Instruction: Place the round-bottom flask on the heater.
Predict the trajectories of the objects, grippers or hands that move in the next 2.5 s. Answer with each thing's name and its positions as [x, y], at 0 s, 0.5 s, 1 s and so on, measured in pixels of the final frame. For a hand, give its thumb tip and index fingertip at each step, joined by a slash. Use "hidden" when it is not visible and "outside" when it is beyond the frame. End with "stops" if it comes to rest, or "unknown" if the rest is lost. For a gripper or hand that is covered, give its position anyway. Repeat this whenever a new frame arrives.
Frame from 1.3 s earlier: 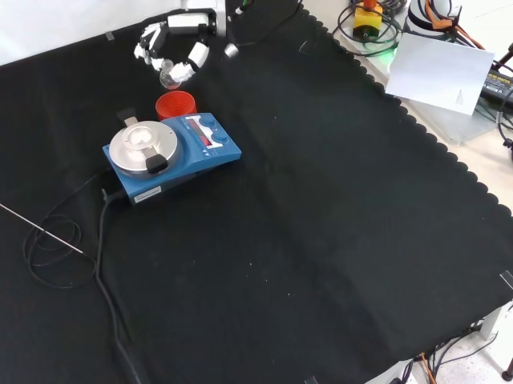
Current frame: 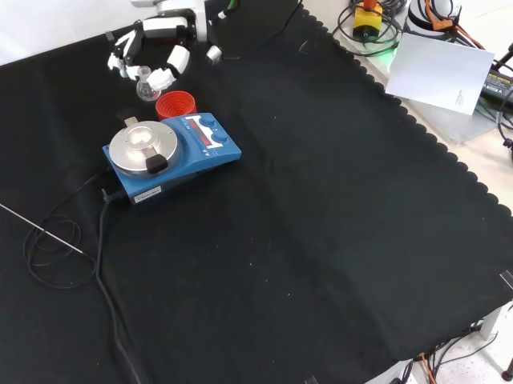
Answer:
clear round-bottom flask: [147, 86] [137, 105] [134, 122] [135, 127] stops
white and black robot hand: [151, 82]/[136, 74] [140, 100]/[125, 93] [137, 116]/[121, 110] [138, 120]/[122, 115] stops

